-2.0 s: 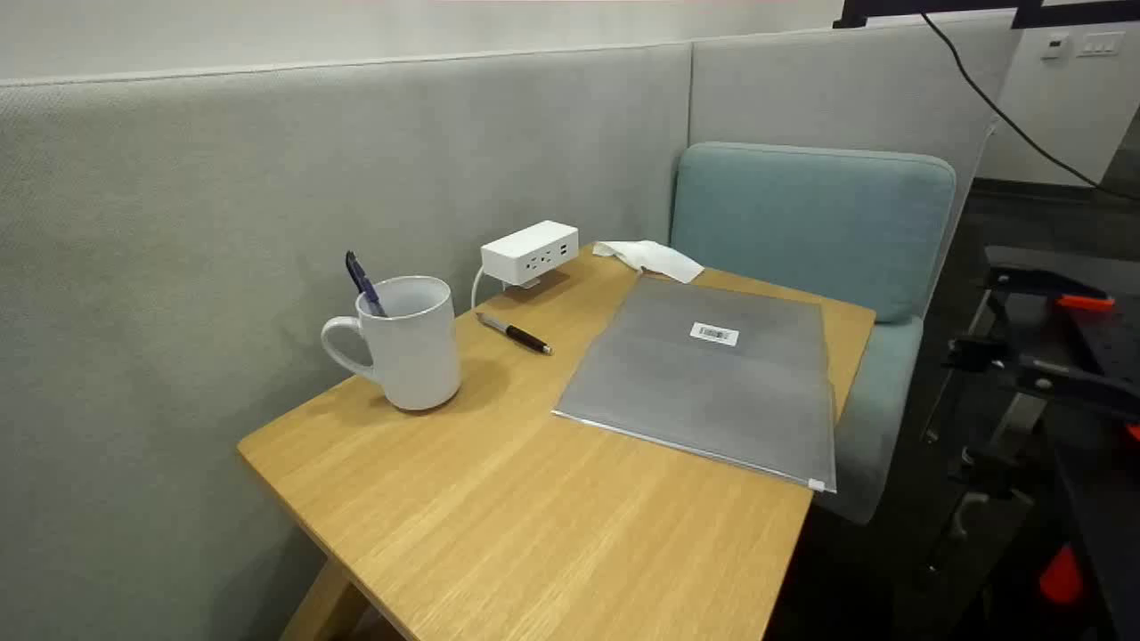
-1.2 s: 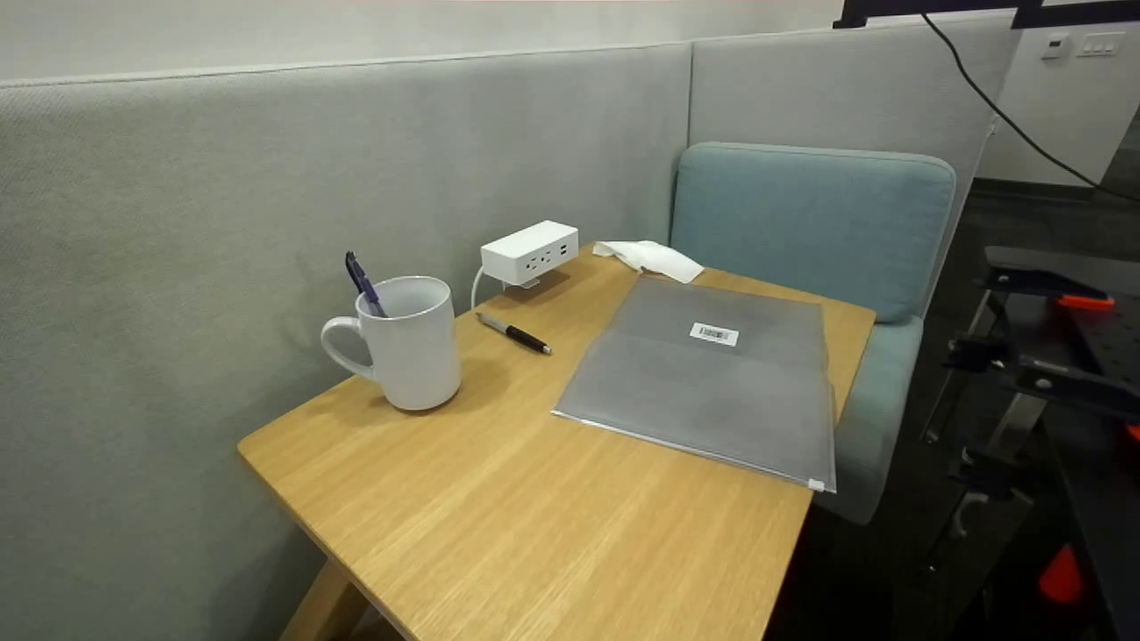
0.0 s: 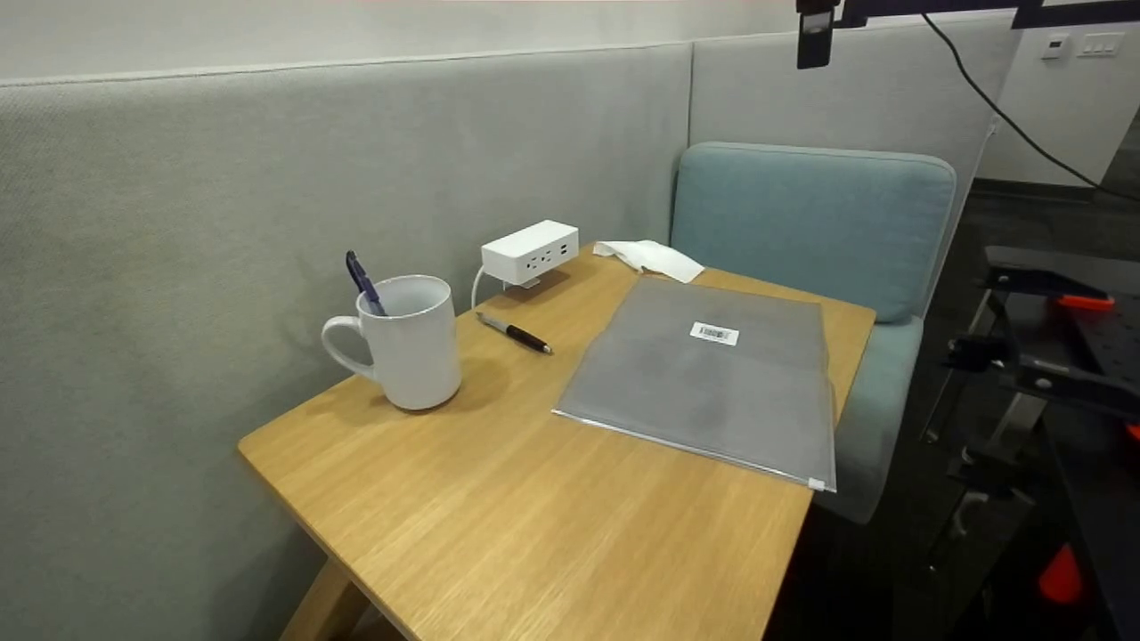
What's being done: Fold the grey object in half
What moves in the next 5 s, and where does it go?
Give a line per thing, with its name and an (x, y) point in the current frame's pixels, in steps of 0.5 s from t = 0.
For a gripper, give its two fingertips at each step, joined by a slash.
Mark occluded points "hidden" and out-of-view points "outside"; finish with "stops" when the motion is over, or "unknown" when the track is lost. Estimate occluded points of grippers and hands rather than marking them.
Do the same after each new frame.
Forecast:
gripper: (808, 34)/(809, 64) (790, 50)/(789, 80) (727, 159)/(726, 199) (689, 285)/(684, 335) (669, 323)/(662, 378) (674, 332)/(667, 387) (676, 355)/(668, 413) (674, 375)/(665, 437) (670, 383)/(658, 447) (665, 386)/(652, 450) (661, 392)/(649, 454)

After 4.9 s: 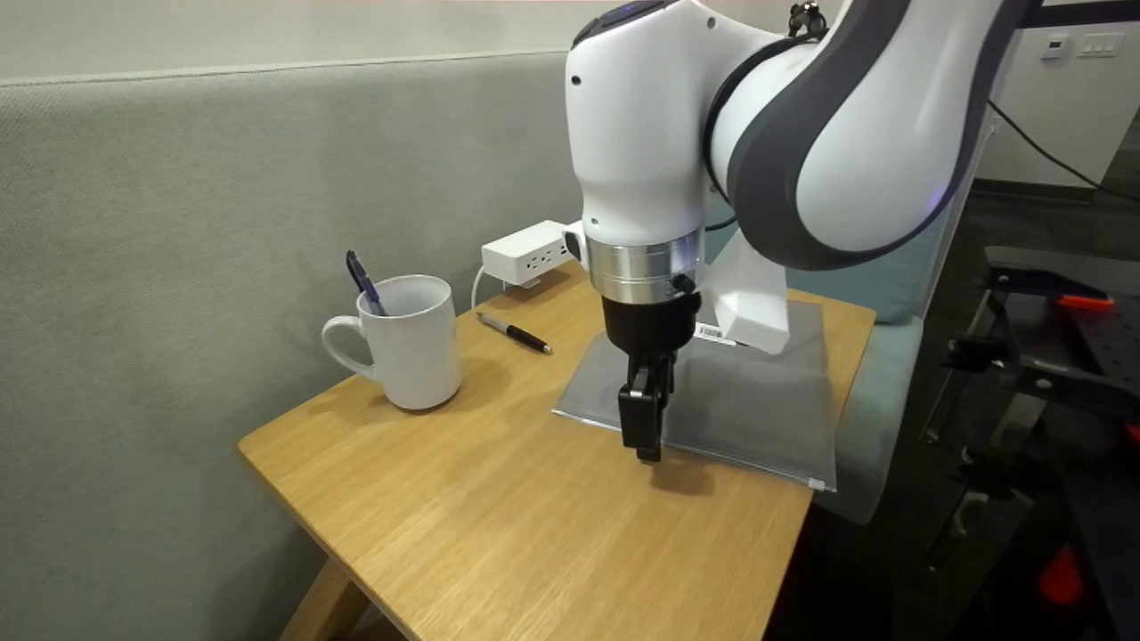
grey zip bag: (712, 370) (712, 370) (712, 370) (714, 368) (715, 361) (714, 360) (713, 357) (715, 346) (713, 333) (715, 322) (727, 314)
gripper: (661, 392)/(649, 453) (655, 409)/(646, 454) (654, 403)/(644, 450) (651, 407)/(643, 440) (646, 410)/(645, 415) (645, 409)/(644, 412) (643, 390)/(641, 394) (649, 360)/(648, 362) (645, 304)/(645, 304) (664, 257)/(664, 256) (699, 239)/(699, 238)

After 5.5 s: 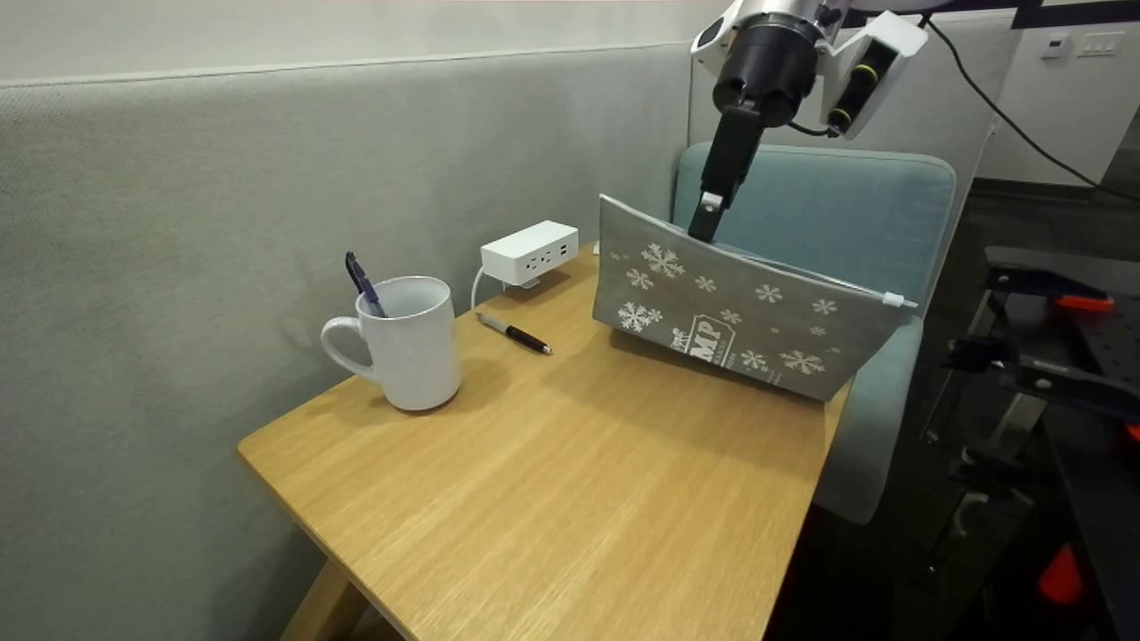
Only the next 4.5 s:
grey zip bag: (739, 306) (748, 303) (756, 300) (764, 299) (759, 310) (755, 310) (759, 310) (762, 309) (759, 322) (756, 337)
gripper: (698, 242)/(698, 241) (713, 210)/(713, 207) (706, 198)/(705, 195) (720, 225)/(720, 222) (725, 238)/(725, 235) (720, 245)/(720, 229) (725, 245)/(718, 202) (750, 239)/(728, 200) (760, 214)/(725, 189) (781, 172)/(739, 169)

